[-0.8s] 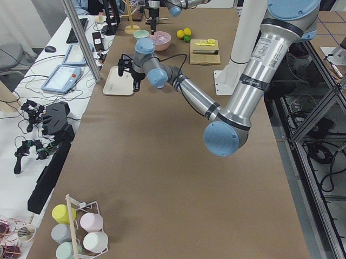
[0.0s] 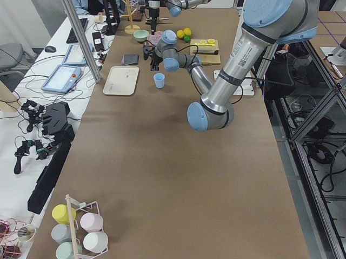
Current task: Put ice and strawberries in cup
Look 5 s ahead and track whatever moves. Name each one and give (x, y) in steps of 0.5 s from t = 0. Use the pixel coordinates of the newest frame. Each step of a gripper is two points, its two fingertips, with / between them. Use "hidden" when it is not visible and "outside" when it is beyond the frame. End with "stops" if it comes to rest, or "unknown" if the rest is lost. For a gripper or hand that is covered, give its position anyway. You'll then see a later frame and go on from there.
robot's left gripper: (151, 72)/(150, 67) (152, 74)/(151, 70) (154, 77)/(154, 73) (157, 78)/(157, 73) (158, 79)/(158, 69) (147, 80)/(148, 68) (127, 103)/(135, 92) (117, 131)/(126, 118) (113, 164)/(122, 148) (129, 193)/(137, 173) (141, 200)/(147, 179)
robot's right gripper: (153, 37)/(154, 34) (153, 37)/(154, 34) (153, 37)/(154, 34) (153, 37)/(154, 34) (153, 37)/(154, 34) (150, 31)/(151, 28) (152, 22)/(152, 18) (158, 13)/(156, 7) (165, 6)/(164, 1) (169, 5)/(169, 0) (171, 4)/outside

